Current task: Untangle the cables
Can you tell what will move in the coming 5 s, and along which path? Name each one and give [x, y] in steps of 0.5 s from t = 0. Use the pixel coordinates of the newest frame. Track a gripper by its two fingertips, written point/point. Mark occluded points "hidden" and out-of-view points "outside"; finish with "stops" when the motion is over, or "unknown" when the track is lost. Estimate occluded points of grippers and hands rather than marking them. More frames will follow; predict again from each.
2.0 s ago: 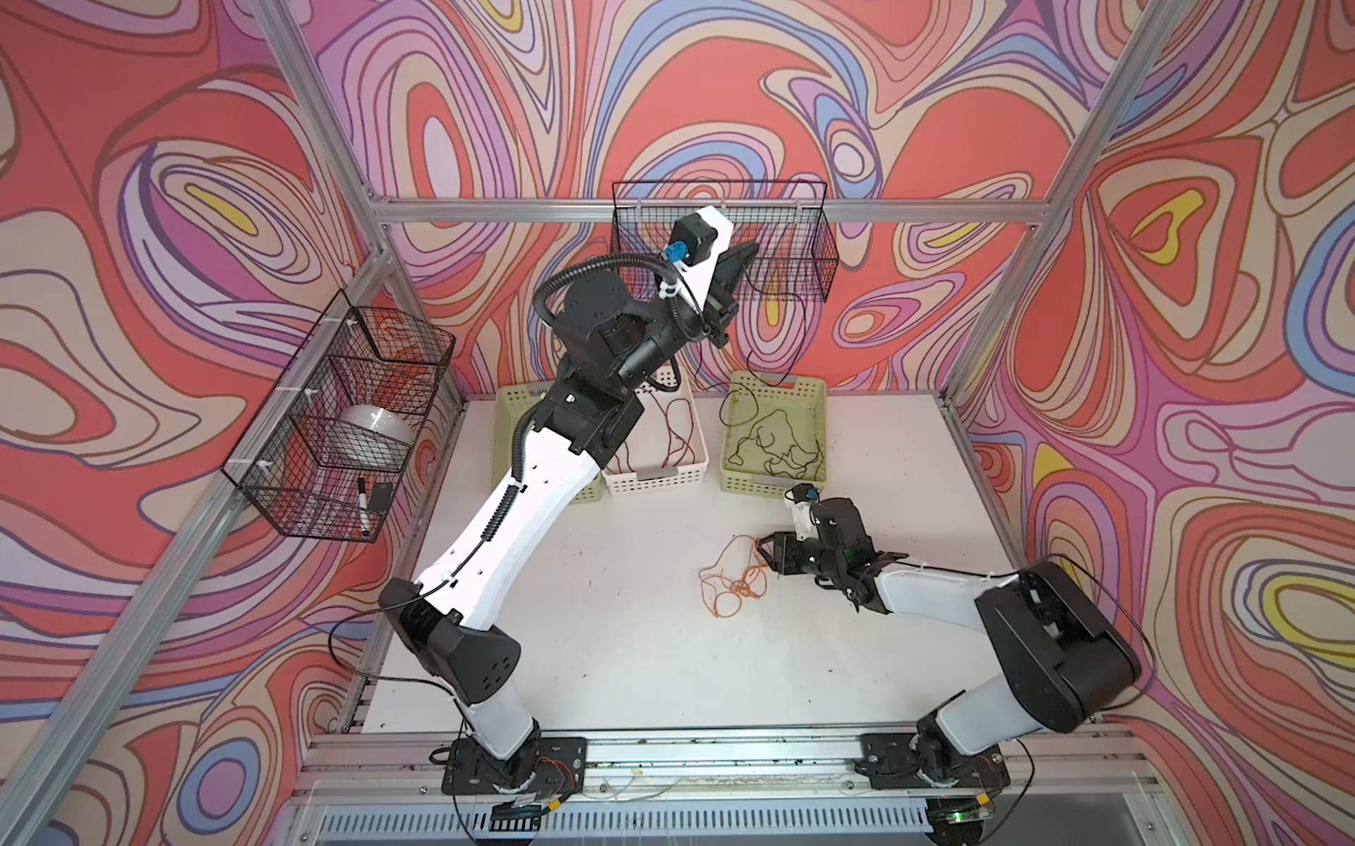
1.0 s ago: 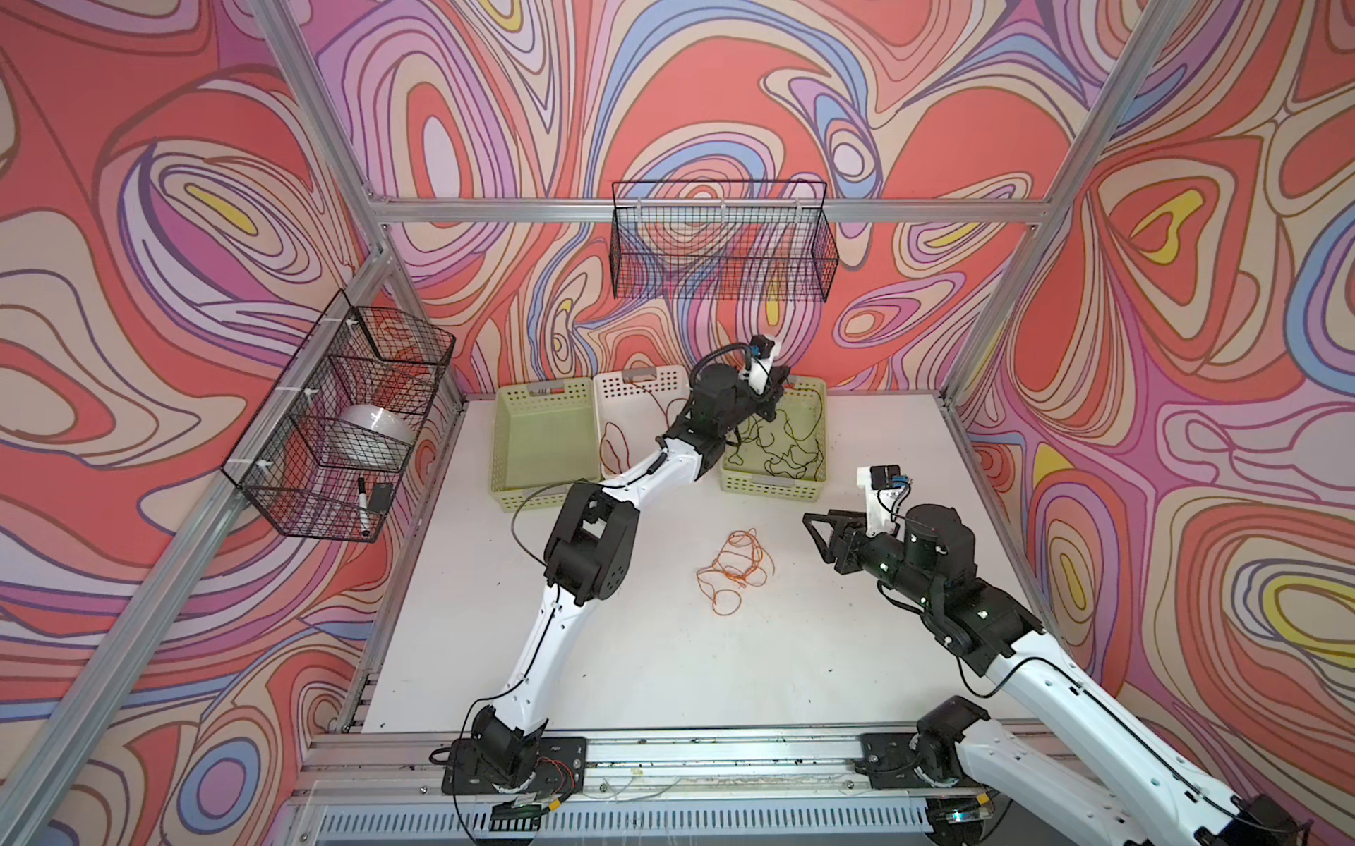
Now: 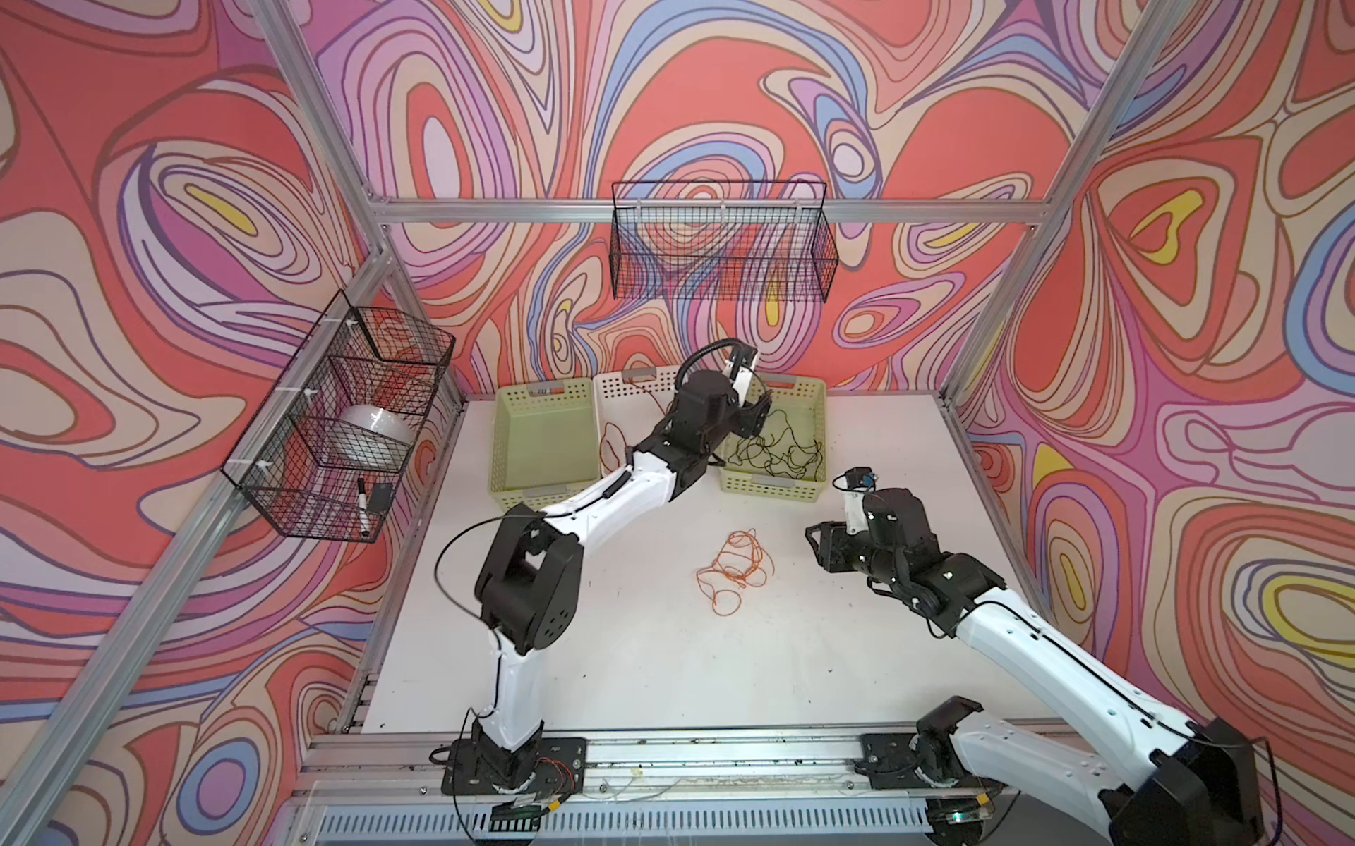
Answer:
robot's left gripper: [733, 374]/[770, 392] [676, 481]/[706, 500] [656, 492]/[688, 512] [656, 495]/[689, 515] [677, 491]/[708, 514] [700, 500]/[724, 518] [721, 505]/[733, 513] [726, 498]/[747, 515] [738, 495]/[742, 498] [737, 494]/[737, 494] [753, 497]/[754, 498]
robot's right gripper: [807, 532]/[830, 531] [754, 531]/[773, 531] [732, 534]/[744, 534] [741, 539]/[741, 539] [737, 515]/[737, 515] [732, 513]/[732, 513] [746, 493]/[746, 493] [741, 498]/[741, 498] [738, 503]/[738, 503] [763, 526]/[783, 512] [737, 530]/[750, 516]

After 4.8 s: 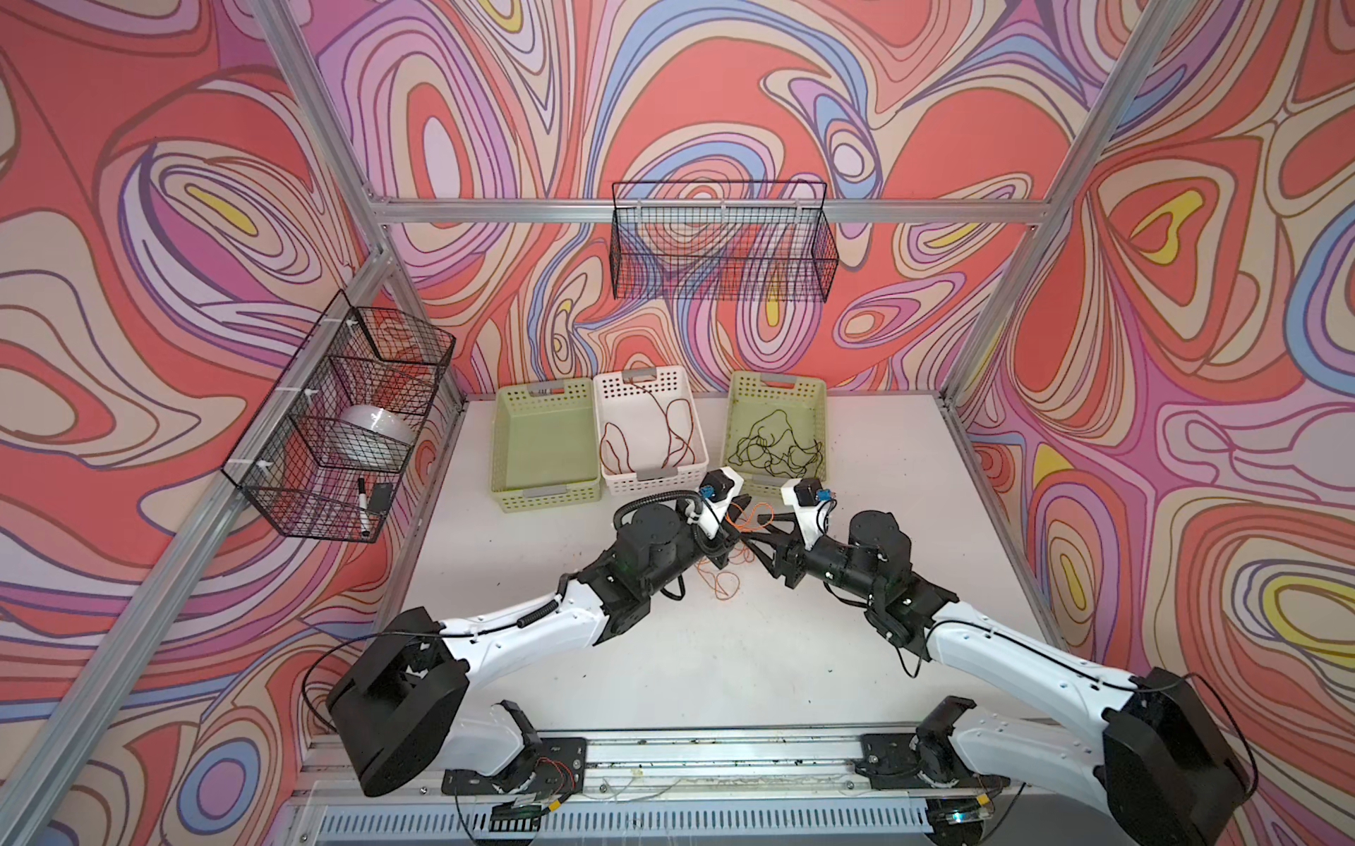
orange cable: [730, 548] [741, 541] [747, 541] [746, 530] [752, 521] [763, 504] [769, 510] [786, 537] [804, 565] [818, 560] [821, 558]
orange cable: [722, 565] [728, 563] [743, 560] [727, 559] [720, 558] [703, 572] [694, 581] [696, 584] [717, 582] [738, 580] [744, 581]
robot's left gripper: [749, 498]/[749, 498] [757, 499]/[757, 499] [748, 501]/[748, 501] [702, 483]/[702, 484] [669, 501]/[669, 501] [667, 508]/[668, 508] [678, 521]/[678, 521] [709, 535]/[710, 535] [703, 533]/[725, 554] [731, 573]/[748, 597] [754, 599]/[766, 617]
robot's right gripper: [742, 535]/[757, 520] [743, 516]/[748, 511] [773, 505]/[773, 505] [821, 509]/[821, 509] [856, 488]/[856, 488] [880, 459]/[880, 459] [869, 471]/[869, 471] [881, 501]/[881, 501] [916, 523]/[916, 523] [908, 516]/[938, 517] [887, 507]/[923, 509]

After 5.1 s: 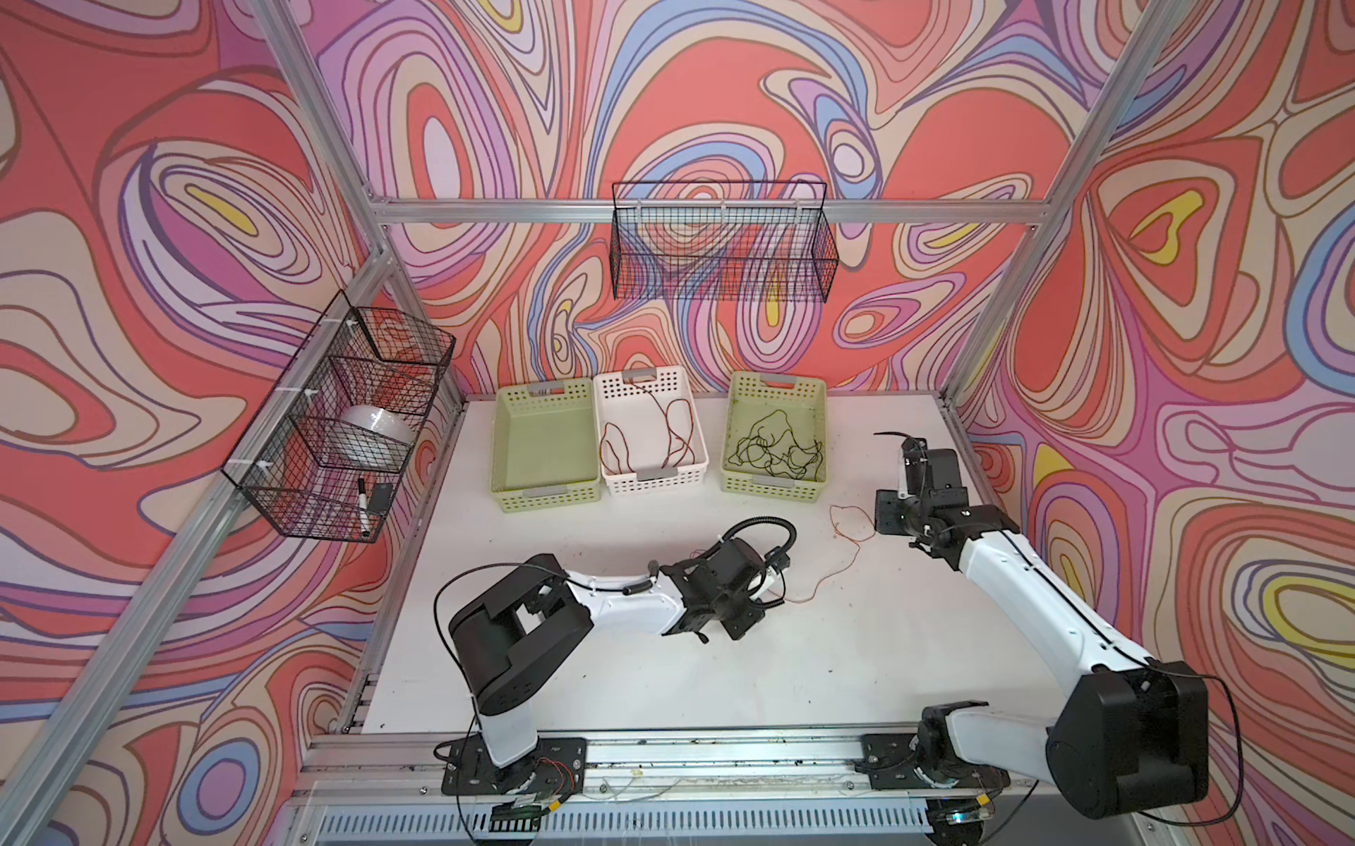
orange cable: [821, 558] [796, 577] [766, 577] [756, 575] [752, 575] [756, 573] [757, 572] [753, 562] [764, 544] [850, 524] [836, 522]
orange cable: [745, 582] [745, 582] [743, 577] [741, 575] [739, 575] [743, 577] [743, 577] [731, 574] [703, 566] [675, 563] [671, 565]
robot's left gripper: [751, 595]/[762, 611] [745, 598]/[745, 598] [721, 570]/[727, 577] [709, 554]/[725, 571] [708, 558]/[729, 580] [733, 575]/[754, 601] [746, 565]/[754, 574] [719, 551]/[720, 551] [634, 538]/[635, 538] [603, 526]/[603, 526] [625, 537]/[645, 546]
robot's right gripper: [879, 507]/[912, 509] [794, 544]/[815, 535] [770, 576]/[785, 564] [776, 603]/[785, 585] [775, 593]/[775, 593] [773, 583]/[773, 583] [775, 585]/[775, 585] [780, 572]/[780, 572] [825, 529]/[825, 529] [861, 523]/[861, 523] [832, 500]/[832, 500]

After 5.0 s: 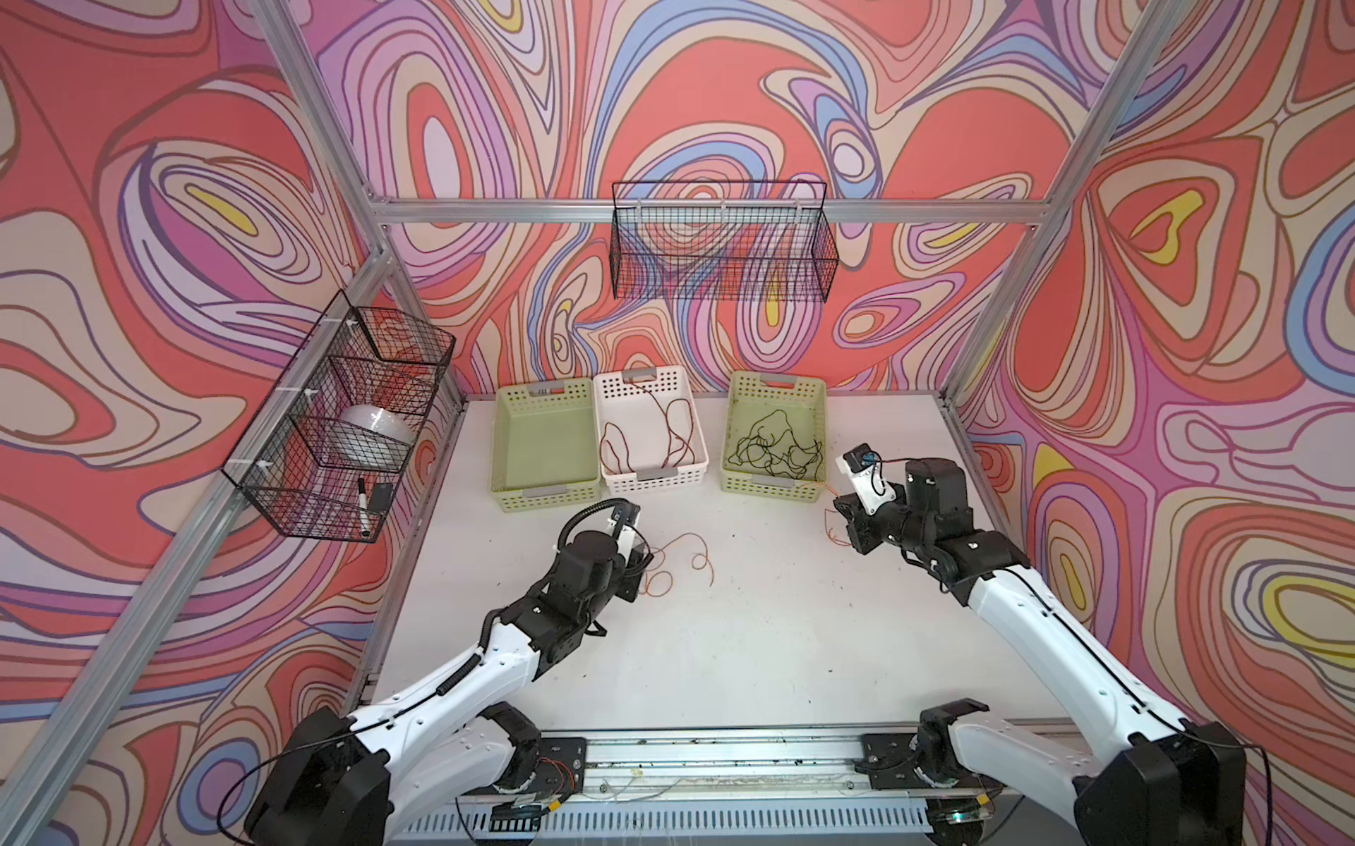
orange cable: [838, 522] [794, 518] [774, 486] [764, 481] [770, 481] [738, 492] [682, 493] [621, 464] [572, 441] stops
robot's left gripper: [626, 537]/[642, 545] [644, 516]/[686, 551] [755, 511]/[783, 566] [772, 497]/[794, 531] [776, 499]/[777, 499] [753, 470]/[753, 471] [694, 426]/[695, 426] [602, 383]/[602, 383] [573, 398]/[574, 398] [557, 421]/[588, 426] [548, 415]/[586, 422]
robot's right gripper: [835, 503]/[835, 503] [796, 462]/[796, 462] [764, 452]/[764, 452] [765, 444]/[765, 444] [790, 427]/[790, 427] [773, 442]/[792, 433] [766, 453]/[793, 441] [762, 483]/[784, 471] [738, 507]/[754, 496] [693, 550]/[708, 538] [697, 564]/[709, 555]

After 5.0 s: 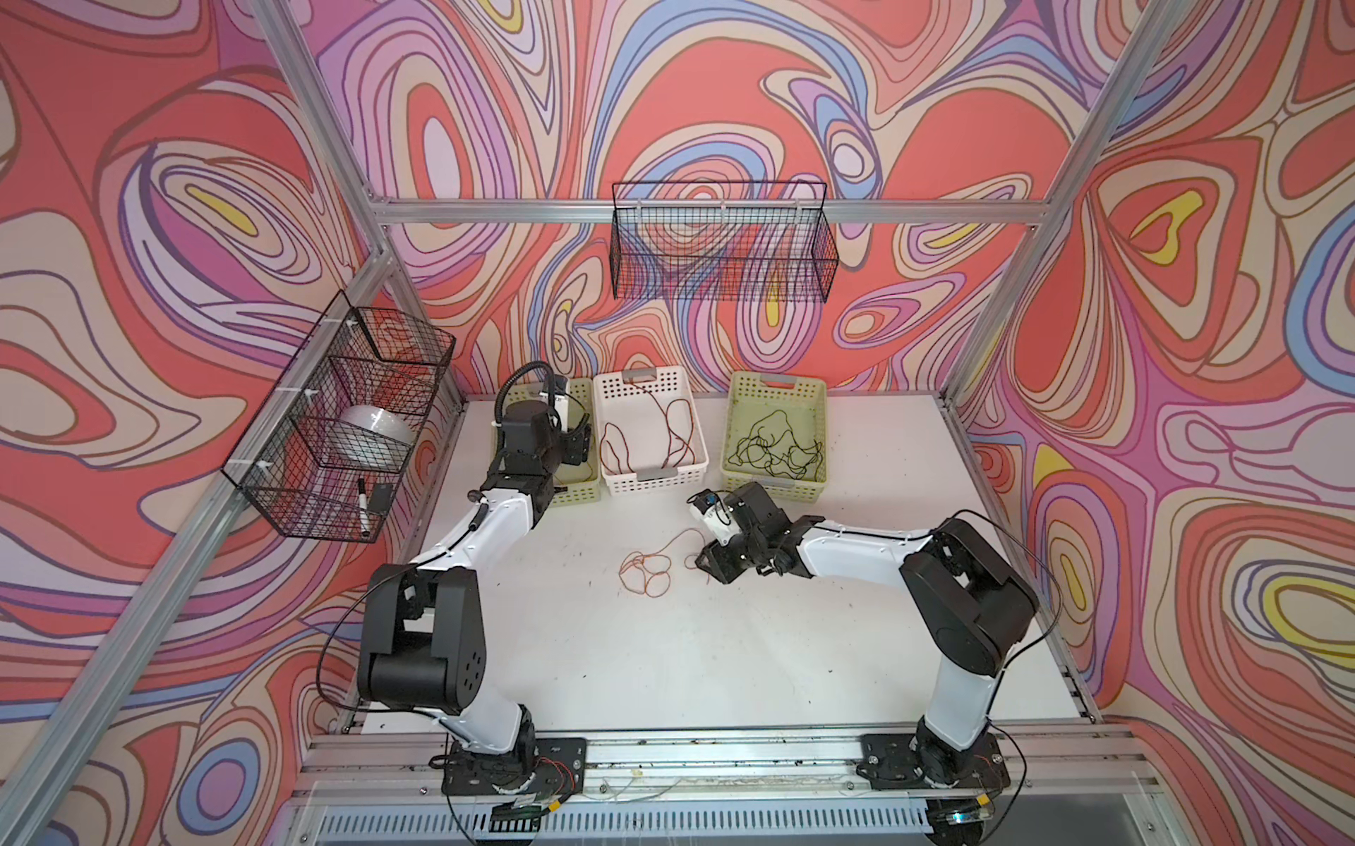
orange cable: [665, 565] [665, 565] [675, 565] [706, 563] [714, 563] [715, 558] stops
robot's left gripper: [548, 415]/[586, 422] [581, 408]/[619, 423] [643, 448]/[671, 474] [709, 500]/[728, 536] [738, 524]/[748, 538] [743, 514]/[744, 515] [732, 517]/[732, 517] [724, 499]/[724, 499] [733, 486]/[733, 486] [747, 477]/[748, 477] [746, 448]/[746, 448]
robot's right gripper: [697, 564]/[709, 555] [702, 575]/[702, 575] [722, 532]/[722, 532] [739, 515]/[739, 515] [747, 505]/[747, 505] [824, 457]/[824, 457] [813, 487]/[820, 485] [794, 502]/[807, 495] [732, 559]/[742, 543] [698, 543]/[706, 531] [708, 567]/[710, 564]

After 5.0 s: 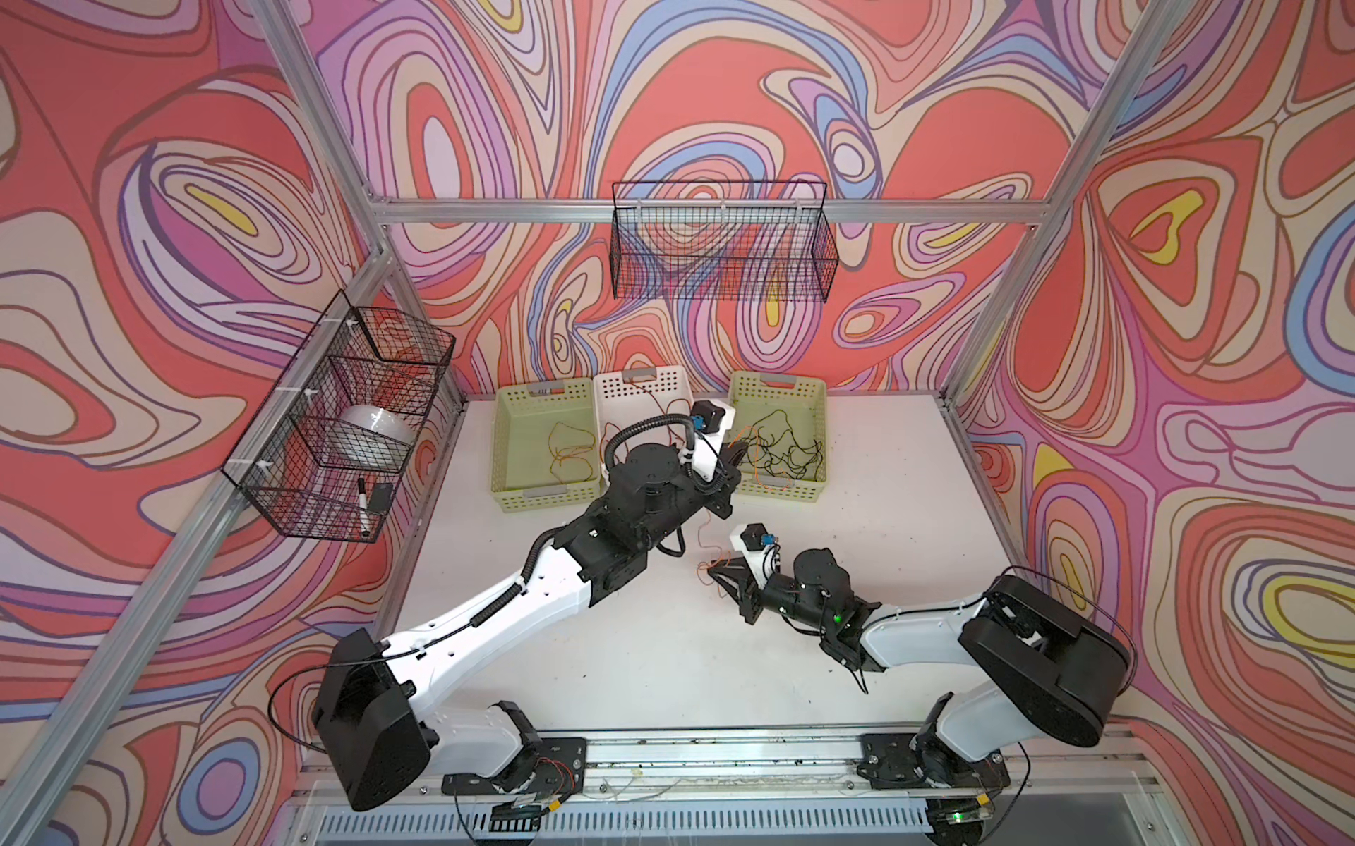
robot's left gripper: [746, 445]/[746, 446] [727, 409]/[728, 409] [699, 392]/[700, 393] [635, 462]/[635, 462] [614, 519]/[647, 525] [694, 499]/[715, 531] [721, 524]/[729, 541] [725, 528]/[725, 529] [720, 530]/[720, 530] [728, 525]/[728, 525] [746, 521]/[746, 521]
robot's right gripper: [708, 570]/[711, 567] [715, 585]/[718, 582] [728, 582]/[731, 580] [744, 566]/[744, 566] [753, 560]/[753, 560] [752, 551]/[752, 551] [753, 551]/[753, 551] [767, 528]/[786, 519] [765, 540]/[782, 524] [757, 562]/[770, 538] [745, 545]/[760, 525]

